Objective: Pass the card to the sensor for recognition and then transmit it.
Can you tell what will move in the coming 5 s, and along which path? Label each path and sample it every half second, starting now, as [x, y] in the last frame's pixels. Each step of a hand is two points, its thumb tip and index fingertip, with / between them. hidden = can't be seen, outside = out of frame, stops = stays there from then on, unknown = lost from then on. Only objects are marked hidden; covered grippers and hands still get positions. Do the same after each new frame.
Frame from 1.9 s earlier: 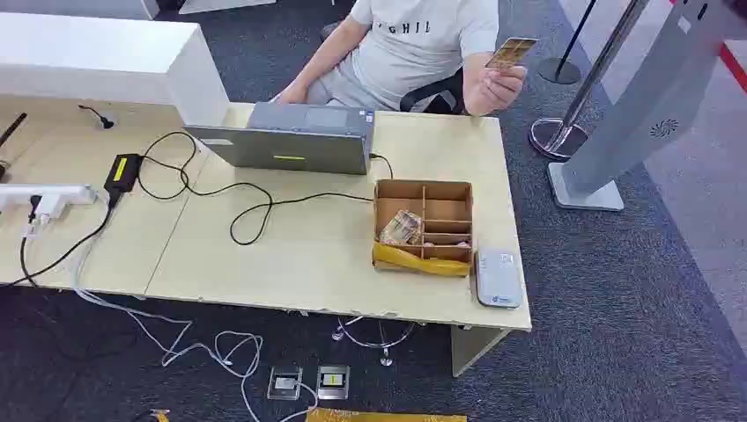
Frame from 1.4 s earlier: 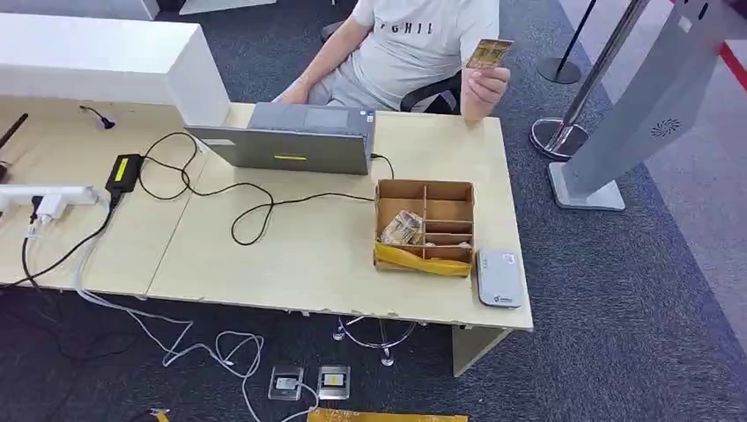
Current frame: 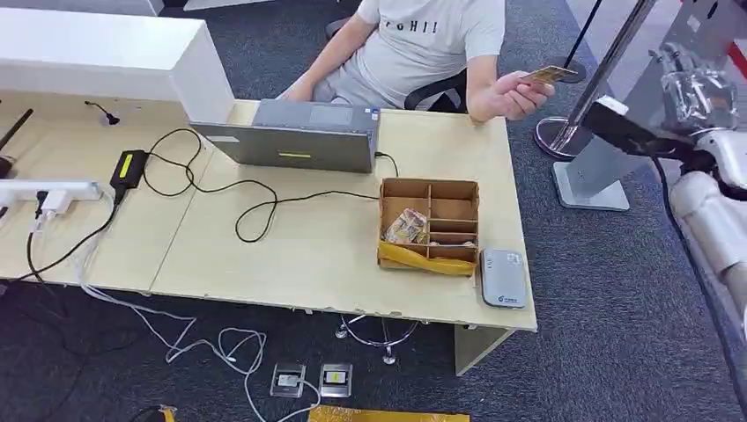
gold card: [547, 75] [575, 137] [566, 148] [550, 168] [539, 187] [527, 221] [523, 240] [539, 239] [532, 252] [522, 262] [516, 268]
robot hand: [624, 115]/[652, 52] [578, 142]/[598, 92] [574, 147]/[567, 125] [559, 169]/[556, 152] [549, 191]/[549, 178] [534, 226]/[534, 213] [529, 244]/[529, 232] [544, 245]/[549, 231] [536, 256]/[538, 244] [526, 266]/[522, 254] [523, 268]/[515, 256]
human hand on the left: [300, 106]/[282, 110] [302, 106]/[284, 110] [303, 106]/[287, 110] [302, 106]/[284, 110] [301, 106]/[282, 110] [300, 106]/[282, 110] [289, 100]/[275, 101] [282, 97]/[270, 96] [287, 99]/[272, 99] [298, 102]/[282, 103] [303, 103]/[286, 104]
human hand on the right: [529, 76]/[552, 89] [577, 128]/[570, 140] [562, 127]/[550, 136] [469, 64]/[463, 77] [388, 20]/[388, 37] [398, 99]/[401, 111] [403, 134]/[404, 145] [402, 138]/[402, 148] [399, 135]/[399, 145] stops

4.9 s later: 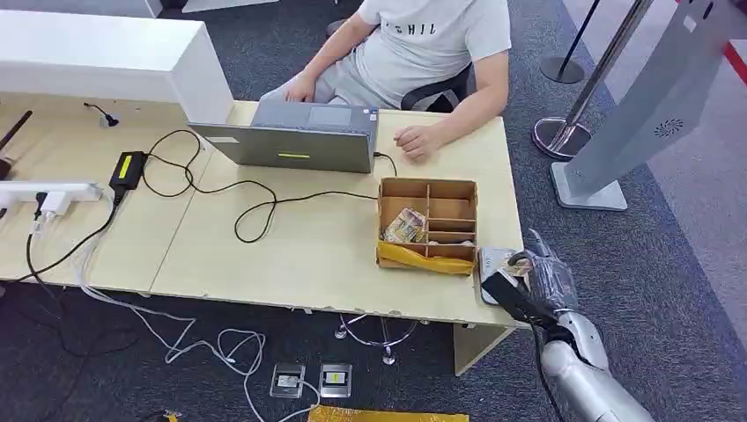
gold card: [516, 268] hidden hidden [555, 139] [505, 149] [472, 112] [430, 136] [426, 137] stops
robot hand: [521, 272]/[512, 260] [532, 254]/[526, 242] [556, 204]/[551, 190] [556, 144]/[549, 131] [510, 155]/[501, 143] [502, 170]/[507, 119] [498, 174]/[503, 120] [484, 210]/[495, 151] [471, 247]/[487, 181] [457, 267]/[476, 198] [443, 263]/[460, 194]
human hand on the left: [303, 103]/[286, 104] [303, 103]/[287, 104] [302, 103]/[287, 104] [303, 103]/[288, 104] [303, 103]/[288, 104] [303, 103]/[288, 104] [303, 101]/[288, 103] [309, 100]/[295, 101] [314, 99]/[303, 100] stops
human hand on the right: [398, 134]/[397, 143] [398, 134]/[397, 143] [401, 134]/[400, 143] [443, 124]/[433, 144] [484, 131]/[473, 154] [476, 108]/[463, 118] [426, 128]/[416, 140] [420, 130]/[413, 142] [414, 133]/[411, 144] [410, 135]/[410, 146] [408, 136]/[410, 147]

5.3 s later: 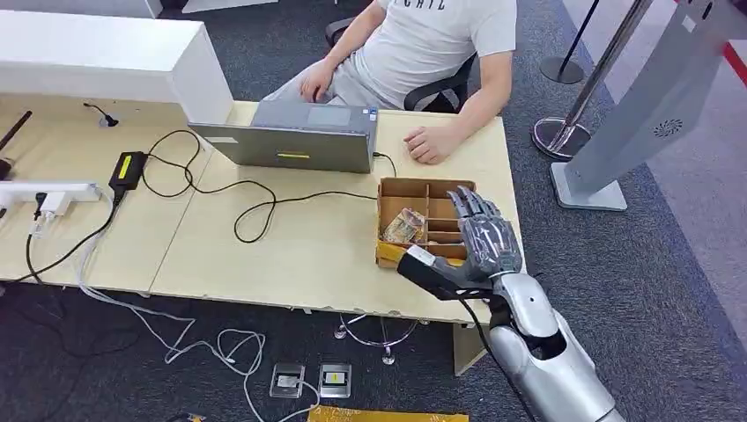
robot hand: [434, 260]/[451, 192] [437, 263]/[452, 197] [440, 267]/[453, 202] [444, 269]/[455, 206] [440, 270]/[453, 209] [440, 268]/[451, 206] [446, 258]/[451, 217] [440, 273]/[452, 215] [443, 257]/[446, 229] [444, 247]/[441, 237] [445, 235]/[440, 225]
human hand on the left: [317, 99]/[307, 100] [316, 100]/[305, 101] [314, 100]/[303, 101] [314, 100]/[303, 101] [314, 100]/[303, 101] [314, 100]/[303, 101] [314, 100]/[303, 101] [295, 70]/[286, 72] [332, 33]/[321, 34] [354, 31]/[345, 33] [361, 44]/[350, 45]

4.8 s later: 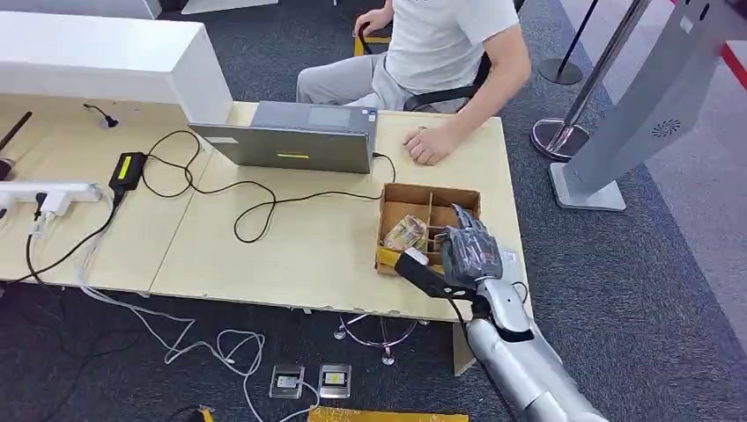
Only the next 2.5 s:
gold card: hidden hidden hidden [446, 161] [435, 145] [425, 130]
robot hand: [444, 246]/[439, 237] [446, 218]/[441, 207] [449, 189]/[443, 177] [459, 168]/[455, 149] [479, 157]/[482, 122] [500, 147]/[508, 95]
human hand on the left: [365, 34]/[355, 35] [353, 60]/[344, 59] [341, 86]/[332, 83] [335, 102]/[326, 99] stops
human hand on the right: [405, 139]/[407, 149] [418, 137]/[424, 149] [430, 136]/[440, 149] [436, 133]/[446, 146] [433, 128]/[436, 139] [429, 123]/[427, 132]

